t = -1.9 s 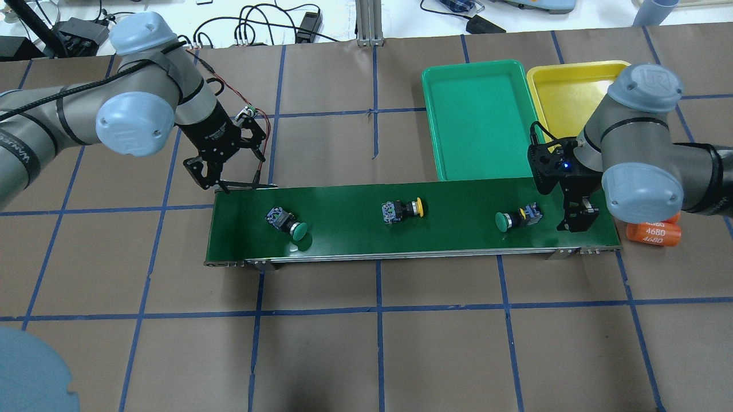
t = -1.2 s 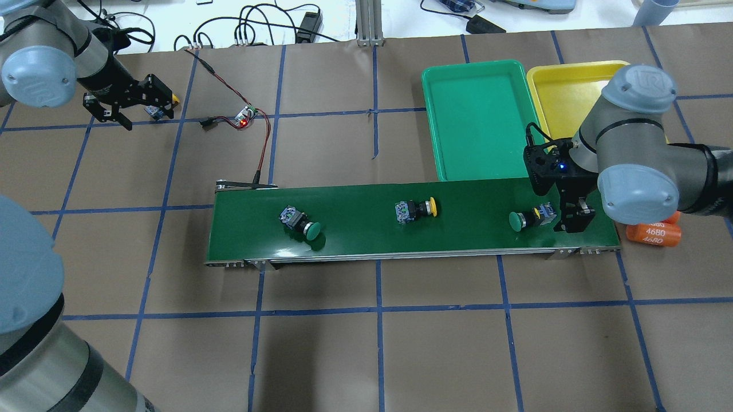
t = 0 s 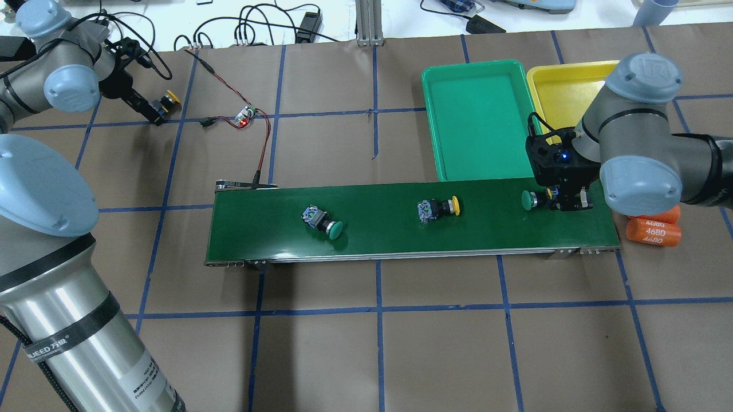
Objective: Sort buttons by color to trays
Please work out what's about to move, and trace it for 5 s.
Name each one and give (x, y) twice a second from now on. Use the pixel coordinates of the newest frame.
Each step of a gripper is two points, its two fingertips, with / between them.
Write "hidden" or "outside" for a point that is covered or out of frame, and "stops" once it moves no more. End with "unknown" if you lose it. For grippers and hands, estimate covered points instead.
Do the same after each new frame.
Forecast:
green push button: (544, 199) (533, 171) (521, 144) stops
green push button: (323, 222) (332, 221) (342, 221) (349, 221) (361, 221) (369, 221) (378, 220) (387, 220) (396, 219) (406, 219) (416, 219)
yellow push button: (439, 208) (449, 208) (458, 207) (466, 207) (476, 207) (486, 207) (495, 207) (504, 206) (513, 206) (522, 205) (531, 196)
yellow push button: (164, 106) (164, 106) (165, 106) (166, 106) (160, 101) (188, 137) (225, 165) (261, 192) (275, 202) (285, 207) (296, 207)
robot's left gripper: (138, 105)/(159, 123) (140, 100)/(161, 118) (146, 103)/(166, 120) (157, 110)/(168, 120) (152, 105)/(159, 115) (176, 140)/(180, 151) (224, 174)/(226, 189) (255, 193)/(256, 209) (260, 191)/(263, 221) (241, 139)/(252, 179) (204, 112)/(233, 145)
robot's right gripper: (553, 207)/(548, 193) (550, 157)/(545, 144) (526, 147)/(519, 127) (533, 153)/(520, 118) (541, 190)/(526, 153) (546, 219)/(531, 180) (553, 224)/(540, 186) (546, 224)/(534, 185) (532, 227)/(521, 188) (528, 225)/(519, 193) (529, 207)/(524, 190)

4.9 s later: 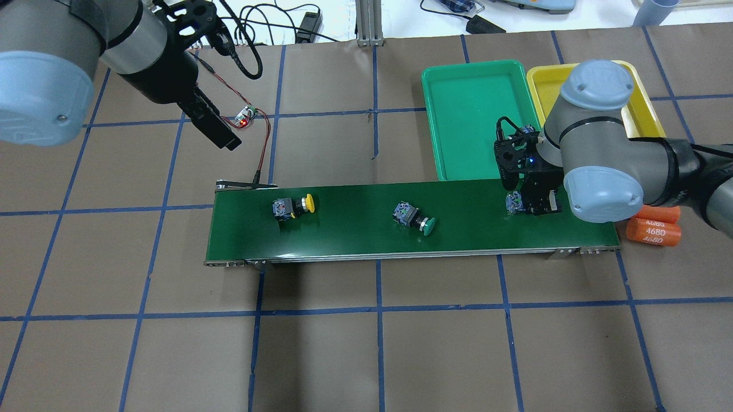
green push button: (415, 219) (424, 218) (434, 217) (444, 217) (455, 216) (465, 216) (475, 215) (485, 215) (496, 215) (507, 214) (518, 214)
yellow push button: (528, 201) (547, 158) (563, 133) (567, 138) stops
yellow push button: (294, 207) (304, 206) (313, 206) (322, 206) (332, 206) (342, 205) (352, 205) (363, 204) (373, 204) (383, 204) (393, 203)
robot's left gripper: (209, 108)/(235, 143) (176, 131)/(223, 146) (161, 147)/(217, 148) (151, 144)/(208, 145) (148, 140)/(206, 141) (141, 146)/(201, 143) (135, 139)/(195, 134) (138, 135)/(198, 130) (162, 132)/(220, 123) stops
robot's right gripper: (529, 212)/(524, 195) (540, 158)/(537, 142) (566, 143)/(562, 125) (576, 152)/(568, 117) (574, 203)/(567, 165) (560, 237)/(557, 197) (543, 237)/(544, 198) (543, 235)/(545, 196) (541, 232)/(544, 193) (538, 234)/(543, 196) (535, 236)/(542, 199)

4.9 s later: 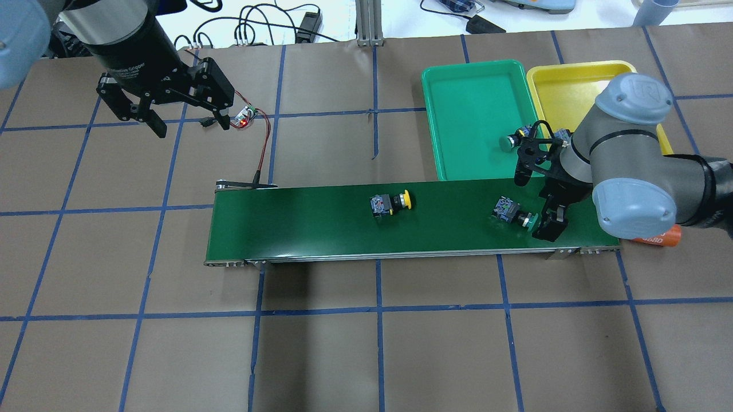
green push button: (517, 214) (526, 213) (532, 209) (531, 164) (521, 136) (517, 158) stops
yellow push button: (392, 203) (401, 203) (411, 202) (420, 201) (427, 201) (436, 200) (447, 200) (457, 200) (463, 200) (474, 199) (485, 199)
robot's right gripper: (536, 236)/(543, 199) (533, 236)/(538, 201) (535, 225)/(537, 211) (541, 176)/(540, 162) (528, 139)/(523, 126) (533, 145)/(519, 117) (553, 185)/(533, 149) (558, 218)/(542, 180) stops

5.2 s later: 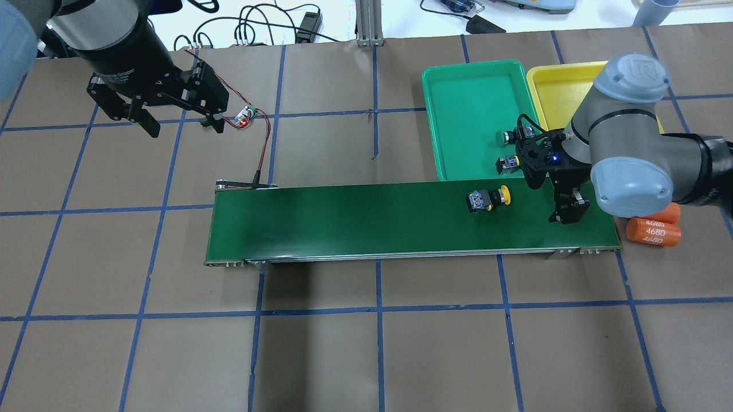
yellow push button: (489, 199) (496, 199) (505, 198) (514, 191) (520, 178) (528, 164) (559, 130) (563, 139) (566, 149) stops
robot's right gripper: (551, 219)/(537, 181) (538, 219)/(525, 181) (535, 217)/(523, 178) (532, 218)/(520, 181) (528, 208)/(522, 189) (533, 173)/(529, 159) (565, 141)/(563, 128) (583, 143)/(580, 124) (606, 143)/(599, 104) (583, 133)/(581, 89) (555, 111)/(559, 63)

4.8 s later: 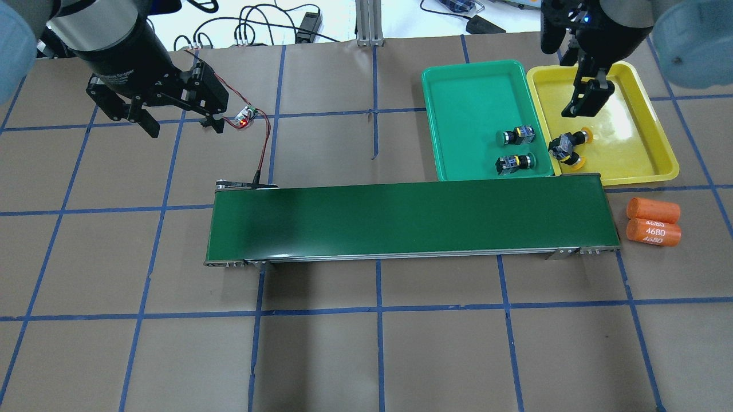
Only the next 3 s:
robot's right gripper: (566, 116)/(565, 69) (546, 109)/(564, 62) (544, 104)/(579, 61) (532, 99)/(585, 74) (516, 88)/(581, 85) (513, 93)/(579, 99) (512, 94)/(578, 101)

